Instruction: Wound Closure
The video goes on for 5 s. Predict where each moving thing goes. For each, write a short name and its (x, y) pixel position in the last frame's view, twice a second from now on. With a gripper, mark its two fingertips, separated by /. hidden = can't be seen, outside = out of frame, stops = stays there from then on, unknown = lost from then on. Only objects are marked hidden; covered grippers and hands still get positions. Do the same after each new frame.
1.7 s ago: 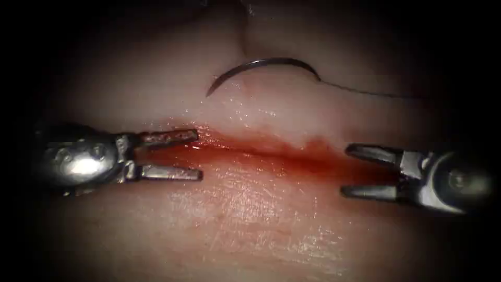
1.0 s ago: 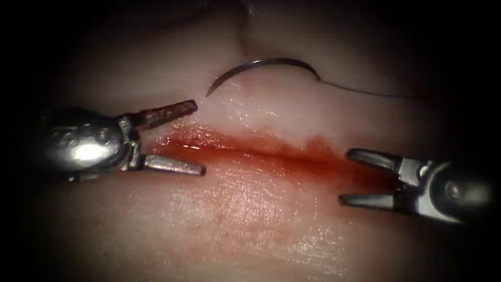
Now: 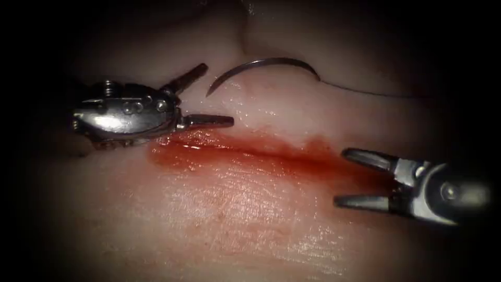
curved metal suture needle: (262, 70) (261, 64) (260, 59) (272, 60) (291, 65) (282, 82) (265, 88) (267, 96) (268, 105) (272, 109) (283, 120)
blue suture thread: (372, 92) (370, 85) (367, 77) (376, 84) (393, 99) (393, 123) (380, 128) (382, 136) (384, 143) hidden hidden
left gripper: (207, 67)/(233, 121) (213, 67)/(233, 104) (218, 67)/(232, 86) (229, 74)/(241, 86) (243, 85)/(255, 98) (233, 105)/(245, 119) (218, 113)/(229, 126) (219, 121)/(230, 135) (220, 130)/(231, 144) (208, 114)/(236, 147) (193, 72)/(260, 151)
right gripper: (343, 154)/(333, 201) (337, 155)/(327, 203) (330, 157)/(321, 205) (329, 156)/(319, 203) (331, 151)/(320, 197) (345, 135)/(335, 181) (361, 126)/(351, 172) (339, 104)/(323, 152) (317, 81)/(294, 132) (317, 91)/(305, 113) (330, 95)/(319, 115)

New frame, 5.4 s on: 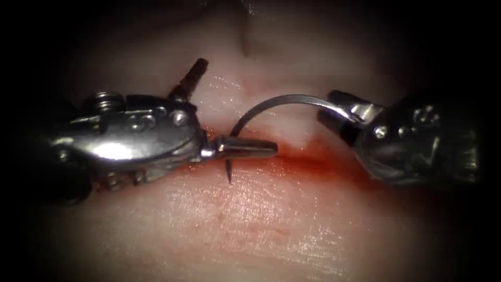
curved metal suture needle: (282, 120) (275, 114) (268, 111) (261, 110) (254, 108) (243, 108) (232, 109) (226, 113) (240, 128) (248, 132) (263, 117)
blue suture thread: hidden hidden hidden hidden hidden hidden hidden (362, 106) (369, 121) (377, 127) (380, 106)
left gripper: (204, 61)/(277, 149) (218, 81)/(271, 137) (221, 85)/(262, 127) (222, 86)/(251, 117) (222, 88)/(240, 108) (224, 94)/(238, 112) (226, 103)/(237, 119) (230, 113)/(241, 128) (247, 127)/(257, 143) (256, 130)/(267, 146) (239, 111)/(266, 150)
right gripper: (330, 95)/(318, 115) (326, 90)/(313, 111) (328, 76)/(303, 113) (331, 61)/(292, 117) (335, 45)/(281, 121) (326, 60)/(278, 138) (315, 82)/(278, 158) (301, 95)/(272, 170) (278, 73)/(248, 148) (265, 75)/(244, 125) (271, 70)/(262, 93)

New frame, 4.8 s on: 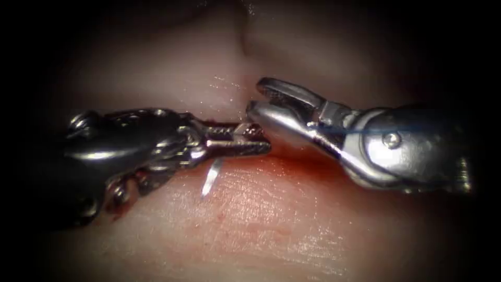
curved metal suture needle: (252, 132) (279, 94) (250, 79) (247, 81) (240, 81) (234, 81) (228, 80) (221, 89) (207, 106) (199, 115) (197, 122)
blue suture thread: (380, 128) (380, 72) (336, 54) (336, 74) (323, 86) (308, 82) (301, 79) (287, 92) (246, 98) (198, 79) (170, 73)
left gripper: (259, 130)/(271, 146) (210, 82)/(258, 154) (196, 134)/(231, 232) (229, 168)/(257, 250) (229, 174)/(252, 252) (229, 176)/(249, 253) (229, 178)/(248, 253) (227, 178)/(246, 253) (222, 178)/(238, 251) (216, 178)/(230, 248) (214, 179)/(226, 248)
right gripper: (258, 83)/(248, 108) (291, 52)/(283, 70) (255, 34)/(249, 52) (247, 39)/(240, 58) (237, 44)/(232, 63) (229, 43)/(224, 62) (221, 39)/(216, 59) (212, 51)/(208, 70) (197, 71)/(194, 89) (189, 81)/(186, 98) (187, 90)/(183, 107)

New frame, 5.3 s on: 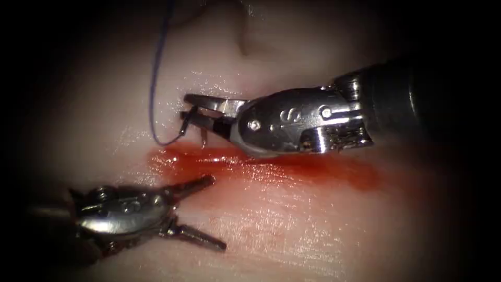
curved metal suture needle: (196, 128) (207, 119) (210, 114) (212, 107) (206, 109) (201, 132) (202, 146) (204, 146) (205, 145) (207, 147) (206, 149)
blue suture thread: (159, 79) (222, 72) (217, 52) (212, 37) (200, 30) (192, 35) (193, 41) (196, 42) (207, 41) (218, 41) (216, 42)
left gripper: (214, 179)/(225, 248) (212, 178)/(225, 245) (215, 178)/(227, 245) (216, 178)/(229, 244) (215, 178)/(228, 244) (206, 180)/(219, 244) (199, 181)/(211, 243) (198, 181)/(207, 243) (197, 181)/(206, 242) (196, 180)/(205, 240) (198, 174)/(203, 233)
right gripper: (185, 98)/(181, 115) (198, 93)/(194, 110) (202, 78)/(198, 93) (206, 62)/(200, 76) (198, 61)/(191, 76) (190, 88)/(182, 103) (192, 103)/(180, 132) (194, 88)/(178, 132) (193, 72)/(180, 107) (202, 77)/(195, 96) (227, 64)/(215, 93)

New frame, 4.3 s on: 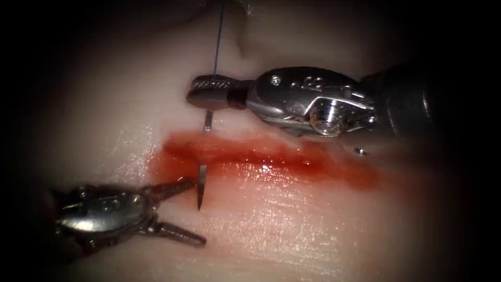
curved metal suture needle: (207, 146) (206, 148) (206, 150) (208, 154) (210, 160) (207, 209) (199, 215) (186, 115) (196, 68) (221, 112) (231, 147)
blue suture thread: (219, 41) (217, 42) (214, 43) (210, 46) (205, 51) (205, 78) (215, 90) (235, 59) (264, 57) (271, 69) (265, 73)
left gripper: (196, 182)/(205, 242) (197, 176)/(204, 236) (199, 171)/(202, 230) (206, 173)/(209, 220) (217, 182)/(220, 208) (213, 232)/(216, 242) (204, 239)/(207, 248) (201, 140)/(206, 163) (214, 89)/(220, 118) (238, 141)/(242, 165) (246, 184)/(249, 205)
right gripper: (193, 82)/(187, 97) (217, 69)/(207, 95) (242, 55)/(227, 92) (251, 52)/(234, 93) (250, 56)/(234, 96) (249, 60)/(233, 99) (253, 75)/(238, 116) (263, 107)/(251, 153) (272, 121)/(262, 169) (266, 109)/(257, 150) (263, 106)/(255, 141)

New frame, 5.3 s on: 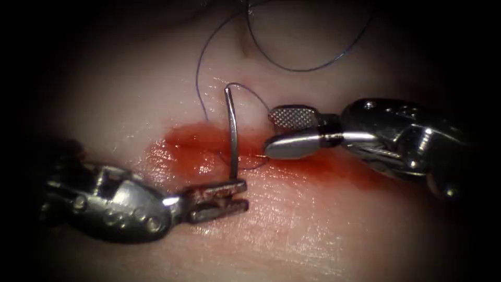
curved metal suture needle: (230, 149) (235, 153) (235, 156) (242, 159) (246, 157) (242, 151) (239, 144) (238, 141) (239, 142) (239, 141) (241, 132)
blue suture thread: (264, 72) (264, 72) (264, 71) (263, 69) (261, 66) (257, 62) (254, 58) (257, 55) (260, 56) (252, 52) (247, 47)
left gripper: (246, 186)/(248, 205) (249, 191)/(250, 211) (249, 195)/(250, 214) (240, 188)/(239, 230) (226, 175)/(224, 222) (212, 163)/(210, 193) (197, 151)/(197, 164) (205, 142)/(204, 147) (212, 147)/(208, 150) (217, 151)/(212, 155) (217, 149)/(212, 153)
right gripper: (268, 115)/(264, 148) (241, 107)/(231, 136) (224, 115)/(217, 137) (228, 118)/(224, 134) (231, 110)/(228, 123) (229, 99)/(225, 113) (226, 88)/(223, 103) (225, 85)/(222, 100) (225, 85)/(222, 101) (226, 85)/(223, 101) (229, 77)/(225, 92)

